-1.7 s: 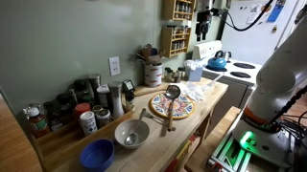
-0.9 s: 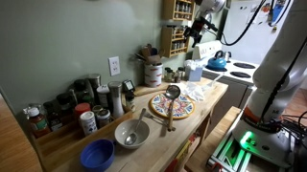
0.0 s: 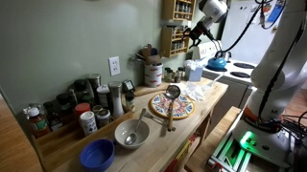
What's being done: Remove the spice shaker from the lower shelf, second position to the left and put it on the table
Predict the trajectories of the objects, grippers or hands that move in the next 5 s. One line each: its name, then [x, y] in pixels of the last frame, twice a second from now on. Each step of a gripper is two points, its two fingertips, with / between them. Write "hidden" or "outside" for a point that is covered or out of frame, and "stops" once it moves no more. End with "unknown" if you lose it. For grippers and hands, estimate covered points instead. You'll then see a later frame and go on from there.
gripper: [189, 49]/[181, 41] [188, 48]/[180, 41] [184, 51]/[177, 43] [183, 52]/[178, 43] [181, 50]/[177, 41] [181, 51]/[177, 41] [180, 51]/[176, 42] [178, 51]/[176, 41] [177, 51]/[175, 42] [178, 52]/[175, 42] [181, 52]/[177, 43]

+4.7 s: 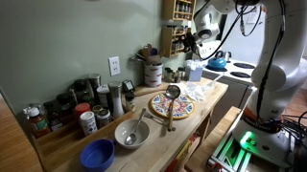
gripper: [179, 52]/[176, 43] [182, 52]/[177, 43] [185, 55]/[180, 46] [187, 53]/[181, 45] [188, 46]/[182, 39] [188, 43]/[181, 39] [187, 43]/[181, 39] [184, 42]/[178, 40] [182, 44]/[177, 43] [181, 44]/[177, 44] [179, 45]/[175, 45]

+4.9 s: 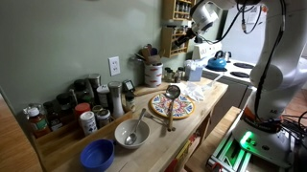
glass spice shaker with black lid: [176, 46] [176, 46] [176, 46] [176, 46] [180, 42] [184, 39] [188, 36] [188, 31] [180, 29] [176, 30] [174, 36]
gripper: [179, 45]/[175, 45] [177, 46]/[174, 46] [177, 46]/[175, 46] [178, 45]/[176, 45] [183, 42]/[181, 41] [187, 38]/[185, 37] [191, 34]/[190, 33] [192, 30]/[192, 29] [182, 25]/[183, 24] [177, 26]/[178, 25] [177, 32]/[178, 32]

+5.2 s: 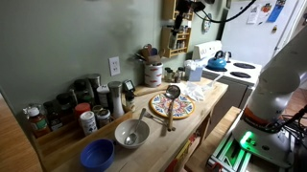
glass spice shaker with black lid: [173, 40] [164, 48] [156, 58] [153, 67] [155, 71] [156, 75] [150, 80] [144, 86] [142, 92] [140, 94] [138, 97]
gripper: [174, 35]/[174, 36] [165, 42]/[165, 43] [155, 52]/[155, 54] [154, 64]/[152, 67] [154, 65]/[152, 67] [157, 68]/[154, 71] [154, 74]/[149, 76] [146, 81]/[140, 83] [145, 87]/[139, 89] [142, 89]/[136, 92] [141, 92]/[135, 94]

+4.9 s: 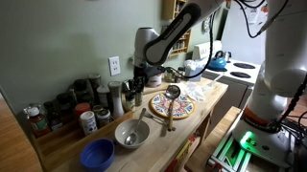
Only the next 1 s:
gripper: [141, 91]/[135, 94] [143, 85]/[133, 89] [150, 72]/[142, 75]

